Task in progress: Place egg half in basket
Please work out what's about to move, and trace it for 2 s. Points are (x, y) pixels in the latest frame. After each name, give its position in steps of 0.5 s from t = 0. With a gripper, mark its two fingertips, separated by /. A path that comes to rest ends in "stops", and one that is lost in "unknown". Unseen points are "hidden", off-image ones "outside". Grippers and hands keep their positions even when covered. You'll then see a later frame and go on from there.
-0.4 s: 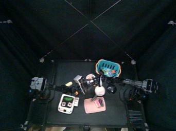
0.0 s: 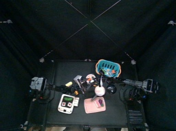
white toy egg half: (92, 81) (103, 69) (104, 68) (105, 68) (106, 68)
robot's left gripper: (87, 80)/(90, 86) (83, 85)/(86, 91) (80, 85)/(83, 91) (79, 86)/(82, 92) (79, 86)/(82, 92)
robot's right gripper: (93, 81)/(94, 78) (101, 69)/(105, 67) (102, 69)/(106, 68) stops

